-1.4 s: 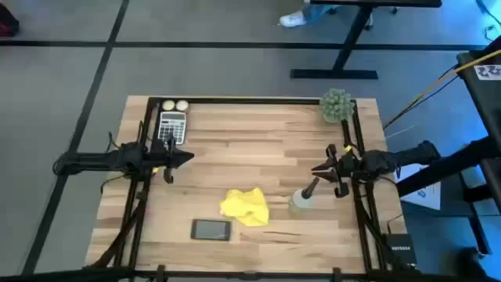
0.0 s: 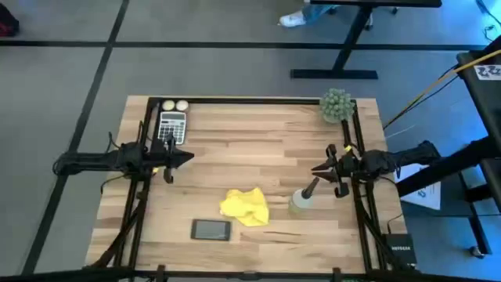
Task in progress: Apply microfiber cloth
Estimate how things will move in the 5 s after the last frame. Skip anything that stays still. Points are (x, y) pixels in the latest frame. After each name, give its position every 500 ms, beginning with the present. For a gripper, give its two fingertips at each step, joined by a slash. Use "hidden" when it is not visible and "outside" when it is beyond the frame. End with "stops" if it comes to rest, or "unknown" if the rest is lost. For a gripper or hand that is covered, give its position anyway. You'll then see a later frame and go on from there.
yellow microfiber cloth: (246, 207) (246, 207) (246, 207) (246, 207) (246, 207) (246, 207) (246, 207) (246, 207) (246, 207) (246, 207) (248, 188)
right gripper: (312, 169)/(312, 174) (312, 169)/(312, 174) (312, 169)/(312, 174) (301, 161)/(301, 166) (284, 148)/(283, 153) (266, 136)/(265, 140) (233, 165)/(234, 183) (231, 196)/(237, 214) (236, 199)/(240, 212) (241, 202)/(243, 210) (245, 184)/(246, 189)

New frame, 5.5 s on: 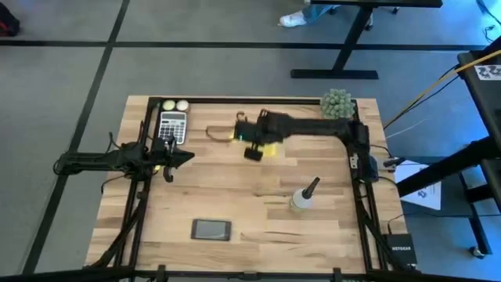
black smartphone: (211, 230) (211, 230) (211, 230) (211, 230) (211, 230) (211, 230) (211, 230) (213, 232) (216, 235) (216, 224) (219, 198)
left gripper: (194, 156)/(194, 154) (195, 162)/(195, 160) (195, 167)/(195, 166) (193, 184)/(193, 182) (187, 202)/(188, 199) (184, 212)/(186, 210) (185, 221)/(187, 219) (193, 229)/(195, 226) (199, 233)/(200, 231) (201, 225)/(202, 222) (205, 205)/(206, 201)
right gripper: (250, 136)/(250, 141) (247, 144)/(247, 154) (243, 151)/(243, 167) (235, 192)/(239, 209) (230, 222)/(236, 240) (227, 221)/(232, 240) (225, 221)/(229, 240) (226, 223)/(230, 240) (225, 228)/(228, 238) (225, 220)/(226, 225) (229, 196)/(229, 201)

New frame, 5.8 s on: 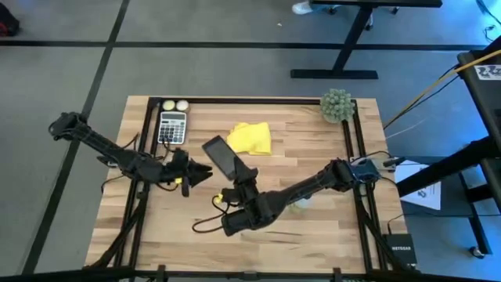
black smartphone: (224, 157) (222, 159) (220, 161) (218, 161) (214, 154) (211, 149) (221, 164) (232, 173) (242, 176) (255, 180) (262, 184)
left gripper: (212, 174)/(211, 168) (215, 169)/(214, 163) (217, 164)/(217, 159) (218, 157)/(217, 154) (215, 148)/(213, 147) (213, 145)/(212, 145) (227, 163)/(226, 161) (244, 170)/(243, 169) (257, 175)/(255, 173) (270, 180)/(269, 178) (277, 184)/(275, 182)
right gripper: (235, 158)/(233, 163) (232, 160)/(231, 165) (230, 161)/(229, 166) (229, 161)/(227, 166) (232, 178)/(229, 185) (243, 204)/(237, 212) (273, 212)/(266, 226) (296, 221)/(288, 232) (311, 224)/(303, 234) (319, 209)/(311, 219) (309, 196)/(303, 207)

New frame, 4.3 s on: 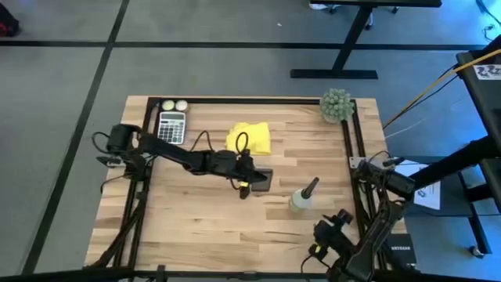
black smartphone: (252, 179) (261, 181) (261, 191) (259, 191) (258, 188) (258, 188) (258, 188) (257, 184) (255, 168) (257, 165) (259, 160)
spray bottle with black nozzle: (302, 197) (300, 196) (294, 193) (289, 191) stops
left gripper: (267, 179)/(265, 177) (275, 181)/(274, 180) (276, 191)/(274, 189) (273, 190)/(272, 188) (272, 186)/(271, 185) (272, 186)/(271, 185) (272, 186)/(271, 185) (272, 183)/(270, 181) (270, 166)/(269, 165) (272, 162)/(271, 161) (275, 158)/(273, 157)
right gripper: (323, 215)/(315, 225) (313, 200)/(306, 210) (304, 193)/(298, 205) (304, 187)/(301, 200) (310, 175)/(307, 191) (314, 167)/(308, 185) (313, 166)/(307, 185) (313, 165)/(306, 186) (308, 172)/(304, 193) (296, 171)/(295, 195) (289, 169)/(290, 194)

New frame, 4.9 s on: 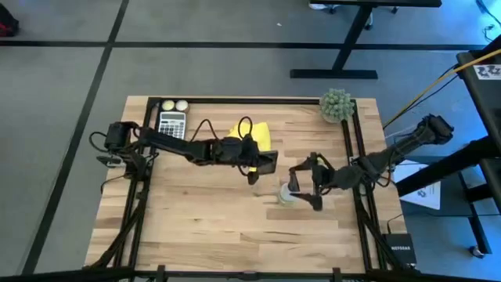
black smartphone: (258, 162) (266, 154) (272, 153) (274, 153) (262, 156) (253, 161) (250, 171) (246, 189) (247, 199) stops
left gripper: (273, 160)/(272, 159) (280, 151)/(279, 150) (286, 150)/(284, 149) (287, 151)/(286, 150) (275, 154)/(274, 153) (266, 160)/(265, 159) (263, 169)/(262, 169) (256, 189)/(255, 187) (254, 197)/(253, 196) (254, 196)/(253, 193) (251, 196)/(251, 190)

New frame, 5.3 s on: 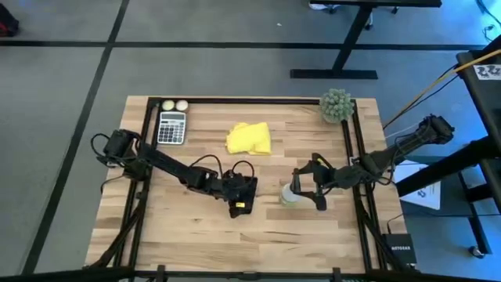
left gripper: (250, 196)/(250, 189) (243, 199)/(246, 188) (241, 200)/(244, 188) (239, 199)/(242, 188) (234, 196)/(238, 186) (230, 198)/(233, 191) (234, 206)/(235, 203) (237, 205)/(238, 202) (236, 206)/(236, 204) (233, 208)/(233, 206) (232, 208)/(233, 206)
right gripper: (294, 173)/(293, 192) (294, 176)/(295, 196) (299, 178)/(301, 197) (304, 181)/(306, 199) (307, 181)/(311, 200) (307, 178)/(311, 197) (305, 164)/(305, 183) (305, 128)/(298, 148) (280, 120)/(274, 138) (253, 127)/(251, 144) (250, 128)/(249, 146)

